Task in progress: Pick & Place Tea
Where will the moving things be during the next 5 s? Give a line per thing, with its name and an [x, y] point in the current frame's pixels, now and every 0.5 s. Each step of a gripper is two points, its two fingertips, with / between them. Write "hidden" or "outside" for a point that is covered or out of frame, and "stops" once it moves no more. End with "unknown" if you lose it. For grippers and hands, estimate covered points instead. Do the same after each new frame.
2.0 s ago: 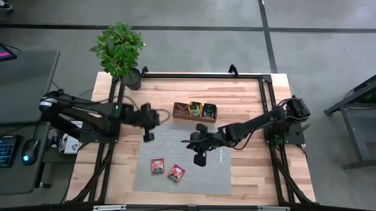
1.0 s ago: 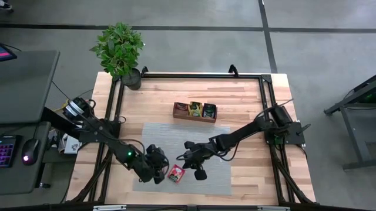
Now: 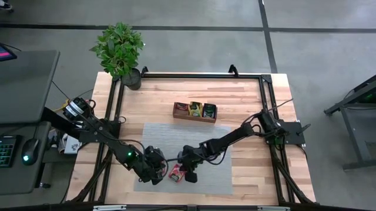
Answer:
red tea packet: [177, 173] [176, 171] [176, 171] [176, 171] [176, 171] [177, 171] [177, 171] [177, 171] [179, 170] [178, 168] [178, 165]
red tea packet: hidden hidden hidden [160, 162] [161, 164] [160, 171] stops
robot's left gripper: [165, 166]/[165, 166] [168, 171]/[168, 172] [165, 171]/[168, 176] [165, 168]/[169, 172] [166, 168]/[170, 172] [169, 175]/[172, 178] [170, 174]/[172, 176] [171, 174]/[171, 174] [173, 175]/[173, 175] [169, 171]/[169, 171] [171, 168]/[171, 168]
robot's right gripper: [182, 168]/[182, 168] [181, 164]/[181, 164] [180, 164]/[180, 164] [180, 164]/[180, 164] [180, 164]/[180, 164] [180, 164]/[180, 164] [180, 164]/[180, 164] [180, 164]/[180, 164] [180, 164]/[180, 164] [181, 159]/[181, 159] [184, 163]/[183, 159]

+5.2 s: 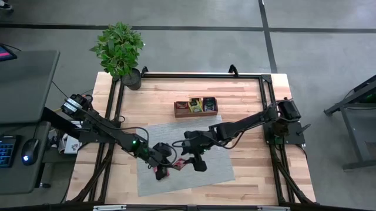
red tea packet: [179, 164] [181, 163] [182, 160] hidden [175, 138] [181, 92] [187, 86] [194, 81] stops
robot's left gripper: [172, 167]/[172, 167] [174, 164]/[174, 164] [175, 163]/[175, 163] [171, 155]/[171, 155] [159, 134]/[159, 134] [168, 109]/[169, 109] [174, 84]/[174, 84] [183, 79]/[183, 84] [187, 73]/[187, 85] [186, 73]/[186, 84] [187, 78]/[187, 78]
robot's right gripper: [184, 163]/[182, 156] [184, 164]/[182, 156] [182, 159]/[182, 158] [180, 156]/[180, 156] [177, 136]/[177, 136] [191, 92]/[191, 92] [222, 75]/[222, 75] [214, 75]/[214, 75] [204, 80]/[204, 80] [200, 82]/[200, 82] [200, 81]/[200, 81]

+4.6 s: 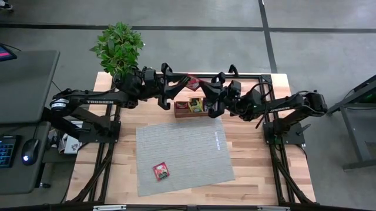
red tea packet: [193, 83] [193, 80] [197, 84] [188, 97] [183, 104] stops
robot's left gripper: [186, 74]/[186, 83] [187, 78]/[187, 78] [190, 82]/[190, 82] [189, 95]/[189, 95] [184, 102]/[184, 102] [182, 101]/[182, 101] [182, 101]/[182, 101] [182, 102]/[182, 102] [181, 96]/[183, 102] [171, 104]/[172, 111] [158, 129]/[161, 136]
robot's right gripper: [200, 82]/[200, 82] [200, 81]/[200, 81] [206, 83]/[206, 77] [214, 83]/[216, 73] [213, 85]/[216, 74] [212, 86]/[214, 76] [211, 87]/[214, 77] [211, 87]/[214, 77] [207, 92]/[209, 83] [200, 110]/[202, 100] [184, 144]/[183, 133]

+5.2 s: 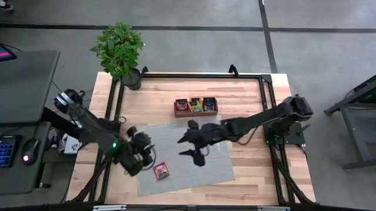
robot's left gripper: [152, 138]/[155, 144] [142, 154]/[145, 160] [149, 165]/[151, 171] [149, 168]/[152, 175] [148, 169]/[151, 175] [148, 169]/[151, 176] [148, 170]/[151, 176] [148, 169]/[151, 176] [148, 170]/[151, 176] [154, 168]/[158, 173] [152, 168]/[156, 172]
robot's right gripper: [180, 153]/[178, 142] [168, 161]/[167, 155] [168, 165]/[168, 165] [167, 167]/[167, 167] [164, 165]/[164, 165] [166, 165]/[166, 165] [165, 166]/[165, 166] [163, 166]/[163, 166] [166, 166]/[166, 166] stops

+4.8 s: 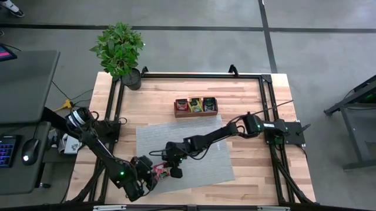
red tea packet: [161, 172] [161, 172] [161, 173] [159, 172] [151, 167] [147, 161] [153, 144] [152, 126] [149, 113] [145, 105] [141, 98]
robot's left gripper: [153, 169]/[157, 173] [151, 166]/[155, 171] [156, 170]/[159, 174] [158, 173]/[158, 173] [148, 166]/[148, 166] [146, 160]/[146, 160] [148, 147]/[148, 147] [145, 126]/[145, 126] [145, 117]/[145, 117] [137, 101]/[137, 101] [134, 99]/[134, 99]
robot's right gripper: [167, 167]/[167, 167] [168, 169]/[168, 169] [168, 169]/[168, 169] [168, 169]/[168, 169] [167, 169]/[167, 169] [170, 168]/[170, 168] [169, 160]/[169, 160] [165, 140]/[165, 140] [161, 127]/[161, 127] [156, 118]/[157, 117] [150, 110]/[152, 104]

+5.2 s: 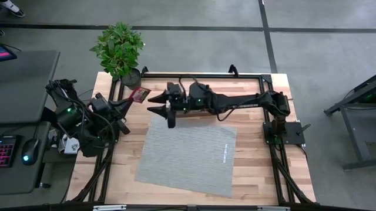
red tea packet: [140, 95] [140, 95] [139, 95] [139, 94] [139, 96] [141, 102] [153, 108] [176, 107] [192, 108] [192, 112] hidden
robot's left gripper: [133, 98]/[133, 98] [133, 98]/[133, 98] [133, 97]/[133, 97] [133, 98]/[133, 98] [133, 98]/[133, 98] [133, 97]/[134, 98] [131, 95]/[134, 100] [135, 104]/[138, 110] [159, 109]/[160, 114] [186, 108]/[186, 119] [195, 104]/[197, 116]
robot's right gripper: [149, 109]/[149, 101] [149, 100]/[149, 93] [146, 100]/[146, 93] [147, 96]/[146, 89] [146, 96]/[146, 95] [146, 103]/[146, 103] [161, 113]/[161, 113] [189, 110]/[189, 110] [202, 108]/[202, 108] [203, 113]/[203, 113] [202, 113]/[202, 113]

